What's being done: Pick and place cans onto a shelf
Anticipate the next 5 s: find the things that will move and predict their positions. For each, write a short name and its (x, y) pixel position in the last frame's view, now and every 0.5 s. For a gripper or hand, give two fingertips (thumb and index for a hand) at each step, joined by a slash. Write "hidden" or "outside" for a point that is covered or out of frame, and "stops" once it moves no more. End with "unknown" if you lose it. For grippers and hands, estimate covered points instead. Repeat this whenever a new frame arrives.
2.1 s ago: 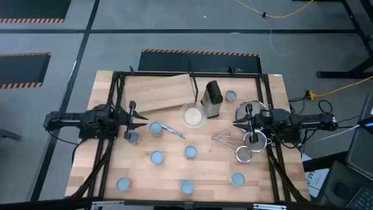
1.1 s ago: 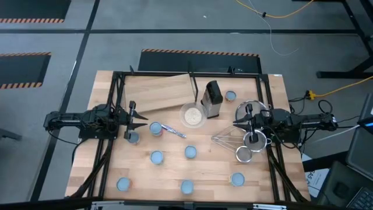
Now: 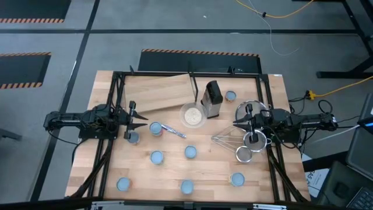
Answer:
robot's left gripper: (148, 120)/(148, 124) (146, 110)/(145, 115) (143, 105)/(143, 112) (148, 104)/(148, 111) (161, 103)/(161, 110) (176, 110)/(176, 117) (188, 125)/(187, 133) (183, 131)/(183, 137) (168, 132)/(167, 138) (167, 130)/(167, 136) (160, 128)/(160, 134)

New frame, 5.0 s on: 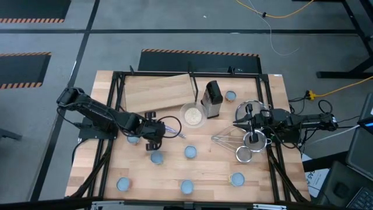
can with teal label: hidden hidden hidden hidden hidden hidden (166, 107) (169, 84) (179, 71) (182, 73) hidden
robot's left gripper: (160, 128)/(160, 134) (157, 128)/(158, 134) (157, 129)/(157, 136) (156, 131)/(157, 134) (157, 132)/(157, 133) (159, 131)/(159, 131) (165, 110)/(165, 110) (166, 84)/(166, 84) (181, 71)/(181, 71) (184, 73)/(184, 74) (184, 76)/(184, 76)

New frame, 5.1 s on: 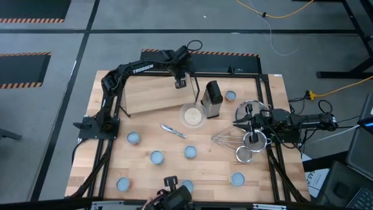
human hand: (153, 207)/(157, 196) (153, 207)/(157, 195) (153, 206)/(161, 192) (157, 208)/(163, 196) (160, 209)/(164, 201) outside outside outside outside outside outside
robot's left gripper: (184, 76)/(184, 76) (183, 76)/(183, 76) (183, 75)/(184, 77) (184, 74)/(184, 78) (184, 73)/(184, 77) (183, 81)/(184, 85) (170, 104)/(171, 109) (166, 137)/(168, 142) (173, 164)/(174, 169) (164, 165)/(166, 170) (141, 181)/(143, 186)

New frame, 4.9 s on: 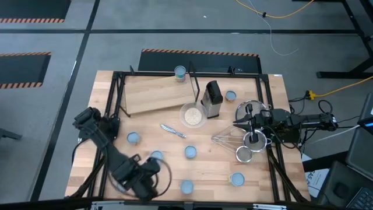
can with red label: (124, 184) hidden hidden hidden hidden hidden hidden (174, 161) (181, 126) (180, 96) (174, 92)
robot's left gripper: (147, 177)/(149, 182) (126, 192)/(129, 196) (124, 188)/(126, 192) (125, 187)/(127, 190) (126, 187)/(127, 189) (131, 186)/(131, 186) (146, 183)/(146, 184) (168, 170)/(168, 170) (183, 126)/(183, 126) (180, 94)/(180, 94) (176, 93)/(176, 93)

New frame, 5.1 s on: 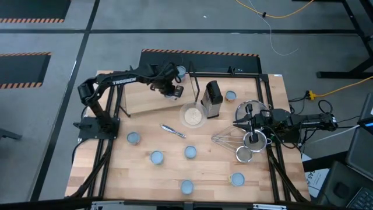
can with red label: (172, 93) (166, 95) (163, 96) (165, 98) (165, 98) (165, 98) (165, 98) (166, 98) (167, 97) hidden hidden
robot's left gripper: (174, 95)/(174, 95) (168, 96)/(168, 96) (166, 96)/(167, 96) (167, 94)/(169, 95) (170, 96)/(172, 97) (170, 96)/(172, 96) (170, 95)/(171, 97) (169, 98)/(171, 100) (171, 99)/(172, 99) (184, 89)/(184, 89) (186, 88)/(186, 88)

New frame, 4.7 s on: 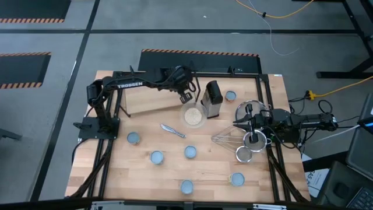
robot's left gripper: (186, 86)/(186, 86) (187, 91)/(187, 91) (187, 96)/(187, 97) (186, 95)/(187, 97) (186, 94)/(187, 97) (187, 93)/(189, 96) (181, 119)/(182, 122) (163, 155)/(164, 159) (158, 165)/(158, 168) (154, 162)/(154, 165) (154, 159)/(153, 162)

